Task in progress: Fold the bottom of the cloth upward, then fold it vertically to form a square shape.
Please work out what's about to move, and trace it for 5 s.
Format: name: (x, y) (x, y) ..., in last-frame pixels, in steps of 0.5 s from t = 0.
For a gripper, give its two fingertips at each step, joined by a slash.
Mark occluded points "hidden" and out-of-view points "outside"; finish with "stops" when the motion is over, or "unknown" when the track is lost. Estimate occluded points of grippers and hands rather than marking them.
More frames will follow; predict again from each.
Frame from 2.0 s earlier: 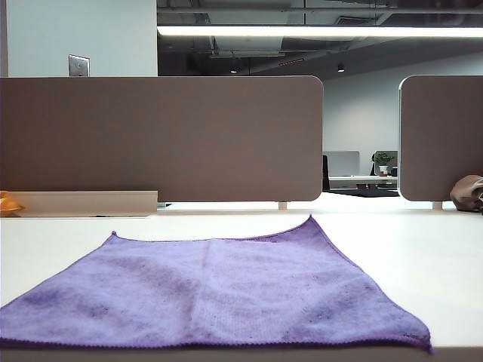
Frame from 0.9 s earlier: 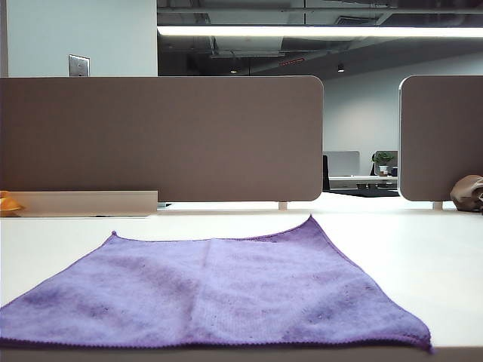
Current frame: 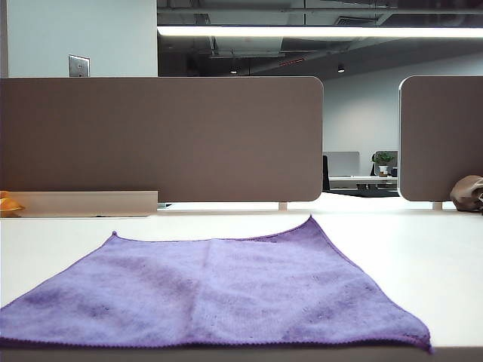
purple cloth: (207, 288) (207, 288) (207, 288) (207, 288) (207, 288) (207, 288) (209, 288) (210, 286) (205, 247) (201, 229) (197, 222)
robot's left gripper: outside outside outside outside outside outside (4, 312)/(26, 290) (42, 300)/(45, 297) (85, 220)/(87, 217) (108, 190)/(110, 188) (121, 168)/(122, 167)
robot's right gripper: outside (422, 127)/(424, 129) (440, 260)/(451, 269) (411, 277)/(433, 297) (416, 310)/(451, 332) (393, 304)/(427, 330) (376, 307)/(410, 334) (385, 311)/(389, 315) (333, 225)/(336, 228) (316, 178)/(319, 181) (308, 180)/(310, 182)

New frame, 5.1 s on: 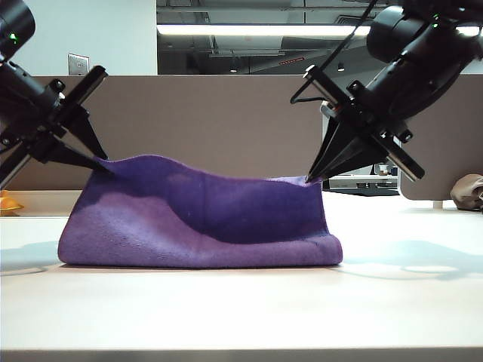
purple cloth: (197, 221) (201, 230) (199, 228) (194, 225) (194, 230) (186, 236) (187, 237) (188, 236) (189, 236) (196, 234) (198, 232)
robot's left gripper: (121, 170)/(122, 168) (124, 197)/(136, 183) (128, 187)/(140, 172) (127, 183)/(138, 168) (125, 189)/(137, 174) (131, 186)/(143, 171) (125, 190)/(137, 175) (128, 189)/(140, 173) (128, 189)/(139, 174) (127, 193)/(139, 177) (126, 195)/(139, 179)
robot's right gripper: (306, 181)/(309, 184) (292, 177)/(310, 193) (286, 168)/(317, 196) (286, 164)/(316, 193) (283, 161)/(311, 191) (283, 129)/(305, 161) (303, 178)/(335, 207) (291, 206)/(319, 235) (284, 211)/(311, 240) (266, 174)/(282, 199) (272, 169)/(289, 195)

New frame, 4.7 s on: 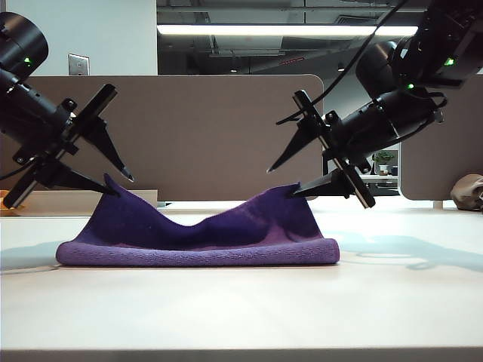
purple cloth: (198, 233) (197, 232) (199, 238) (202, 246) (202, 246) (202, 246) (201, 246) (209, 245) (208, 238) (190, 237) (164, 239)
robot's left gripper: (127, 194)/(139, 178) (125, 196)/(137, 181) (128, 185)/(139, 170) (131, 178)/(140, 165) (128, 185)/(130, 184) (122, 210)/(124, 209) (119, 214)/(121, 212) (112, 158)/(113, 156) (76, 59)/(78, 58) (25, 5)/(27, 2) (11, 2)/outside
robot's right gripper: (269, 173)/(286, 199) (272, 169)/(292, 197) (268, 161)/(286, 192) (275, 144)/(291, 175) (333, 192)/(361, 212) (312, 225)/(345, 247) (310, 245)/(335, 261) (320, 237)/(323, 239) (287, 192)/(290, 193) (204, 190)/(207, 191) (148, 189)/(152, 191)

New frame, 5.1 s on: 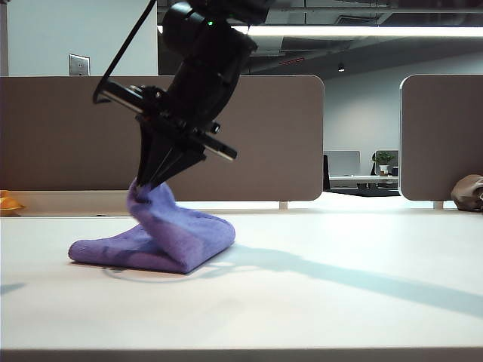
purple cloth: (160, 239) (151, 244) (147, 247) stops
robot's right gripper: (138, 191)/(141, 192) (102, 193)/(119, 200) (88, 182)/(128, 199) (135, 93)/(138, 95) outside outside outside outside (436, 76)/(439, 78) (444, 182)/(446, 182) (460, 202)/(463, 203)

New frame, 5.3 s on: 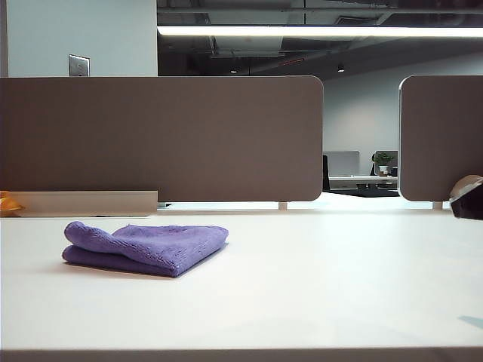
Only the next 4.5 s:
robot's right gripper: (460, 202)/(463, 203) (461, 190)/(464, 191) outside outside outside outside outside stops

